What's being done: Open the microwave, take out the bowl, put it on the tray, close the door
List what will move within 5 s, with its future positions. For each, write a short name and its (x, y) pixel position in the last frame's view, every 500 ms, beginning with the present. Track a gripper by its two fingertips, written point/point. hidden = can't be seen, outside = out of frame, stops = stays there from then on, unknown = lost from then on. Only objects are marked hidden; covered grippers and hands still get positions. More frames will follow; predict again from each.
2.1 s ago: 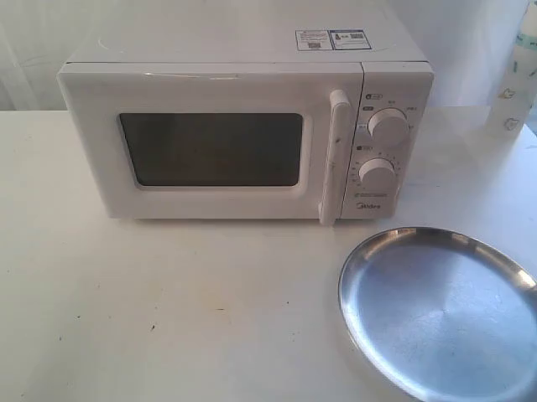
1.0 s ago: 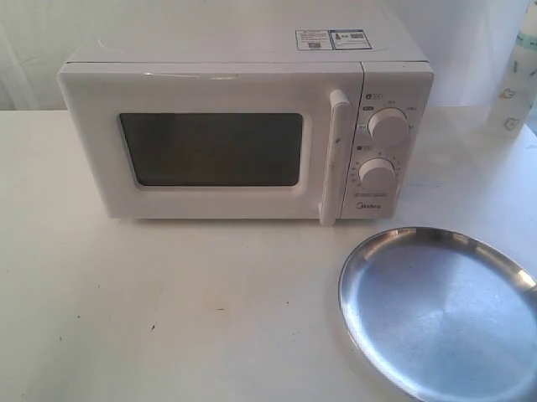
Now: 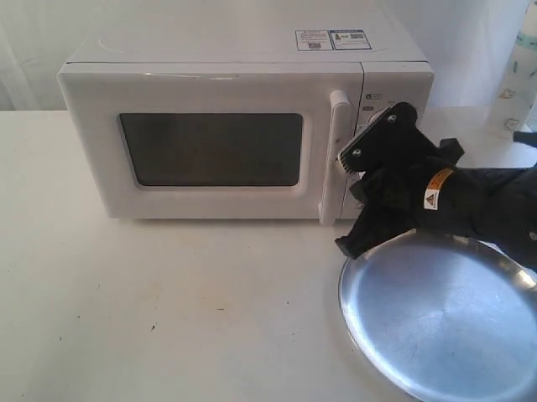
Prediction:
black robot gripper: (352, 190)/(358, 183) (300, 201)/(305, 193) (362, 171)/(366, 163) (424, 141)/(428, 133) (468, 108)/(471, 99) (397, 140)/(400, 131) (352, 194)/(352, 185) (345, 203)/(347, 191) (343, 189)/(348, 173) (341, 178)/(349, 159) (338, 175)/(349, 151)

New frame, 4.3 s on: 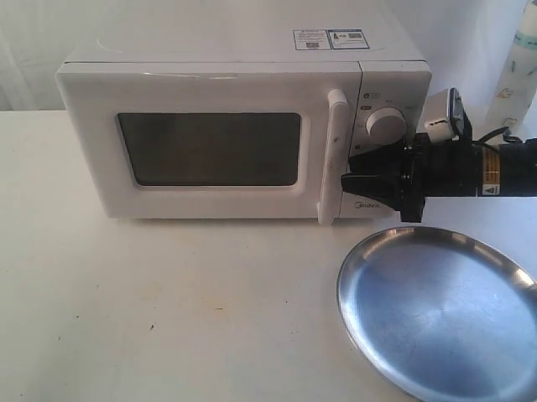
black robot gripper: (341, 180)/(349, 162) (339, 176)/(349, 154) (337, 172)/(348, 147) (335, 168)/(348, 139) (318, 176)/(338, 143) (312, 178)/(336, 144) (315, 173)/(337, 147) (324, 179)/(340, 162) (338, 195)/(344, 184) (342, 179)/(349, 168) (329, 192)/(351, 162)

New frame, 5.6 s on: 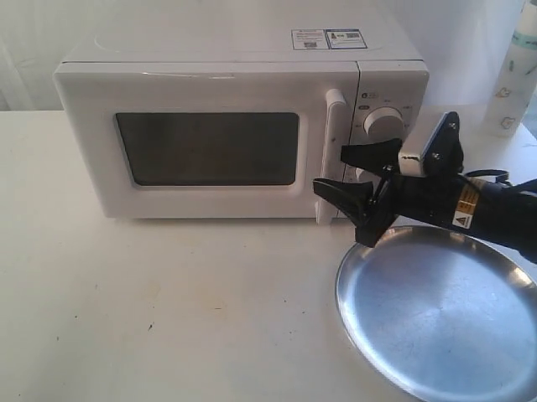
white microwave door: (211, 140) (211, 140) (211, 140) (211, 140) (211, 140) (201, 171) (202, 171) (206, 165) (210, 157) (191, 169) (101, 225)
black robot gripper: (314, 184)/(341, 153) (314, 171)/(337, 151) (315, 157)/(334, 148) (314, 158)/(333, 149) (314, 159)/(333, 149) (283, 228)/(287, 208) (284, 227)/(289, 206) (351, 174)/(354, 158) (435, 109)/(434, 98) (350, 98)/(350, 88) (256, 159)/(261, 142)

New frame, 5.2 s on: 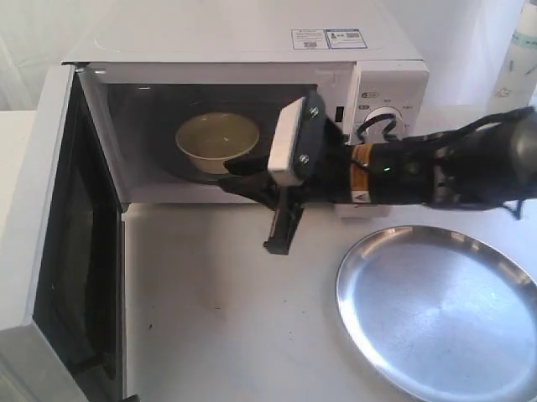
white microwave door: (65, 247) (67, 247) (67, 247) (67, 247) (67, 247) (67, 247) (67, 247) (67, 247) (81, 245) (153, 216) (212, 141)
cream bowl: (217, 142) (218, 141) (225, 143) (277, 201) (423, 265) (459, 259) (452, 264) (452, 264) (452, 264) hidden (452, 264)
black robot gripper: (219, 183)/(225, 164) (188, 153)/(208, 120) (203, 152)/(212, 138) (250, 204)/(258, 194) (382, 262)/(389, 254) (413, 254)/(420, 243) (321, 220)/(332, 201) (109, 131)/(124, 107) outside (75, 158)/(86, 148) (138, 133)/(148, 128)

